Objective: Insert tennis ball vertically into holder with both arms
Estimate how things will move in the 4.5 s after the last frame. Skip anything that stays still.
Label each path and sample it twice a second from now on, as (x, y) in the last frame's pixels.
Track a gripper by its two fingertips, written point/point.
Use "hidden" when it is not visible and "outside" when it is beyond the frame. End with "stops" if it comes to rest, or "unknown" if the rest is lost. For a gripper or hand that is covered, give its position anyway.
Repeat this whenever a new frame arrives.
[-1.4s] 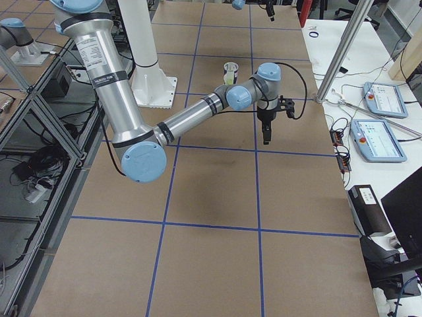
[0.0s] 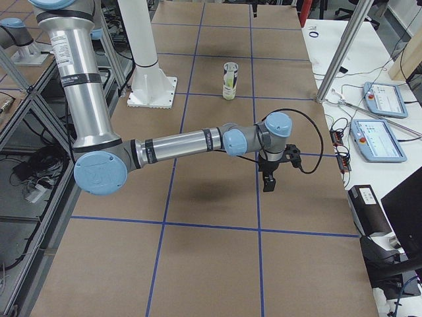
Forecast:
robot's left gripper: (251, 6)/(252, 10) (243, 4)/(246, 6) (242, 4)/(243, 9) (241, 3)/(241, 9) (238, 3)/(239, 7) (237, 1)/(238, 6) (238, 0)/(238, 5) stops
robot's right gripper: (259, 175)/(264, 194) (255, 181)/(259, 201) (254, 184)/(258, 204) (253, 186)/(257, 205) (252, 186)/(256, 206) (251, 187)/(255, 207) (249, 187)/(254, 208) (250, 186)/(254, 207) (253, 187)/(257, 208) (255, 186)/(260, 208)

